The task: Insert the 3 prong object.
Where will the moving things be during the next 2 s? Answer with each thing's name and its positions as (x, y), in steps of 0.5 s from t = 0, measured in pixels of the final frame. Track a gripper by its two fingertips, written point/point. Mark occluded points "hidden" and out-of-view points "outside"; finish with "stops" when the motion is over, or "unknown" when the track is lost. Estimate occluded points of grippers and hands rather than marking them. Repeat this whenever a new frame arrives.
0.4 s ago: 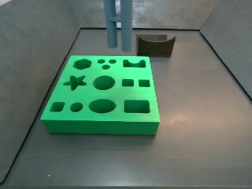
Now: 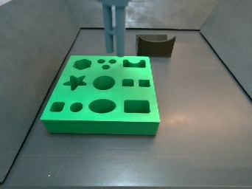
blue three-prong object: (115, 21) (109, 27) (103, 32) (107, 39) (110, 46)
robot gripper: outside (94, 16)/(122, 18) (87, 18)/(114, 23) (92, 28)/(118, 34) (97, 36)/(121, 43)

